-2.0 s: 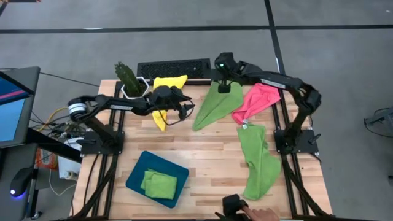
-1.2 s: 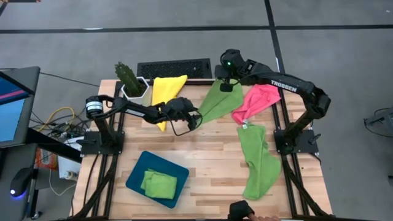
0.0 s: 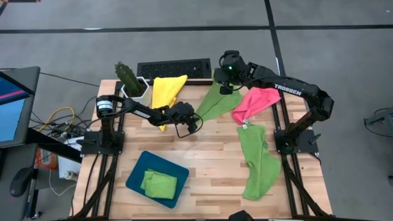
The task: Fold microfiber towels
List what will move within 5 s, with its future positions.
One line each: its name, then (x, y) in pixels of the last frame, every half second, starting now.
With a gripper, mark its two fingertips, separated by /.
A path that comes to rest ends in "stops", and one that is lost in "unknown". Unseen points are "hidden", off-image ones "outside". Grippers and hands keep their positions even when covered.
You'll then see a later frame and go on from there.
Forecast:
green microfiber towel: (219, 102) (218, 99) (213, 99) (208, 99) (204, 103) (203, 112) (202, 120) (203, 119) (206, 99) (206, 95) (206, 84)
robot's left gripper: (197, 114)/(199, 118) (198, 118)/(198, 118) (173, 99)/(173, 99) (165, 92)/(165, 92) (170, 70)/(170, 70) (167, 95)/(167, 95) (169, 132)/(169, 132) (168, 125)/(168, 125) (164, 77)/(164, 77) (166, 93)/(166, 93) (171, 62)/(171, 62)
robot's right gripper: (219, 71)/(219, 70) (226, 64)/(226, 64) (241, 74)/(241, 74) (242, 84)/(242, 84) (245, 58)/(245, 58) (240, 88)/(240, 87) (241, 130)/(241, 129) (238, 123)/(239, 123) (245, 81)/(245, 81) (249, 78)/(249, 78) (250, 62)/(250, 62)

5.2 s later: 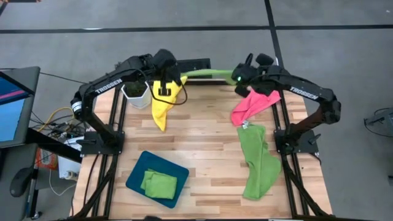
green microfiber towel: (206, 74) (205, 106) (204, 126) stops
robot's left gripper: (172, 76)/(172, 76) (173, 126)/(173, 126) (170, 142)/(170, 142) (169, 143)/(169, 143) (171, 125)/(171, 125) (171, 121)/(171, 121) (172, 126)/(172, 126) (171, 125)/(171, 125) (172, 121)/(172, 121) (174, 118)/(174, 118) (175, 118)/(175, 118)
robot's right gripper: (249, 72)/(249, 72) (245, 118)/(245, 118) (242, 145)/(243, 145) (242, 143)/(242, 143) (242, 123)/(243, 123) (242, 126)/(242, 126) (245, 140)/(245, 139) (242, 147)/(242, 147) (243, 131)/(243, 130) (242, 123)/(242, 123) (241, 123)/(241, 122)

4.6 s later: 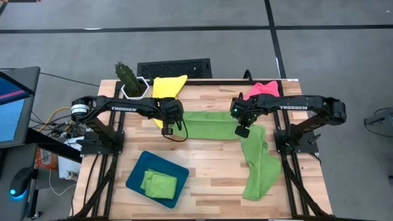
robot's left gripper: (174, 118)/(174, 118) (175, 118)/(175, 118) (175, 116)/(175, 116) (175, 113)/(175, 118) (174, 113)/(175, 119) (169, 127)/(171, 131) (172, 129)/(174, 134) (170, 126)/(173, 130) (171, 126)/(173, 130) (171, 126)/(172, 126) (174, 129)/(174, 129)
robot's right gripper: (241, 124)/(241, 123) (241, 122)/(241, 121) (239, 118)/(239, 117) (237, 115)/(238, 112) (224, 124)/(225, 121) (226, 129)/(227, 126) (225, 126)/(226, 124) (225, 126)/(226, 123) (225, 126)/(225, 124) (225, 127)/(226, 124) (225, 133)/(226, 130)

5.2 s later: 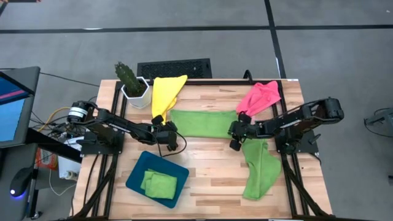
robot's left gripper: (173, 130)/(173, 130) (168, 130)/(168, 130) (165, 136)/(166, 137) (174, 132)/(174, 132) (172, 138)/(172, 138) (169, 133)/(169, 133) (170, 132)/(170, 132) (169, 136)/(169, 136) (190, 135)/(190, 135) stops
robot's right gripper: (228, 133)/(229, 131) (230, 133)/(231, 131) (230, 134)/(231, 131) (230, 134)/(231, 131) (230, 134)/(231, 131) (230, 134)/(231, 131) (230, 134)/(231, 131) (230, 134)/(231, 131) (230, 132)/(231, 129) (238, 133)/(239, 130) (238, 139)/(240, 132)

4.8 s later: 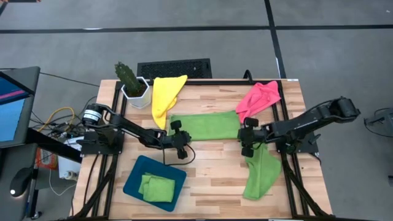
green microfiber towel: (204, 126) (204, 126) (201, 126) (194, 126) (188, 127) stops
robot's left gripper: (191, 137)/(191, 137) (190, 137)/(190, 137) (188, 137)/(188, 137) (183, 131)/(183, 131) (175, 128)/(175, 128) (171, 131)/(171, 131) (170, 133)/(170, 133) stops
robot's right gripper: (238, 141)/(239, 135) (238, 137)/(239, 133) (231, 127)/(231, 127) (208, 126)/(209, 126) (190, 120)/(190, 119) (181, 118)/(181, 118) (182, 113)/(183, 112) (185, 111)/(185, 111) (180, 121)/(180, 120) (176, 131)/(176, 130) (179, 133)/(178, 124)

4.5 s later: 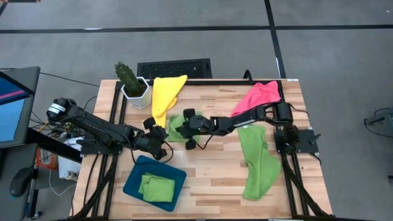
green microfiber towel: (185, 127) (185, 127) (185, 127) (185, 127) (185, 127) (185, 127) (185, 127) (186, 127) (187, 125) (190, 124) (194, 124)
robot's left gripper: (168, 135)/(168, 135) (169, 133)/(169, 133) (172, 131)/(173, 133) (172, 133)/(172, 135) (171, 136)/(171, 139) (170, 134)/(169, 139) (173, 131)/(171, 138) (175, 131)/(175, 132) (178, 119)/(178, 119) (180, 123)/(180, 123) (182, 123)/(182, 123)
robot's right gripper: (176, 131)/(176, 130) (179, 133)/(178, 124) (194, 141)/(193, 133) (195, 139)/(195, 133) (196, 138)/(196, 135) (196, 137)/(196, 136) (196, 137)/(196, 136) (197, 137)/(197, 136) (198, 130)/(198, 129) (202, 129)/(203, 128) (201, 137)/(202, 132)

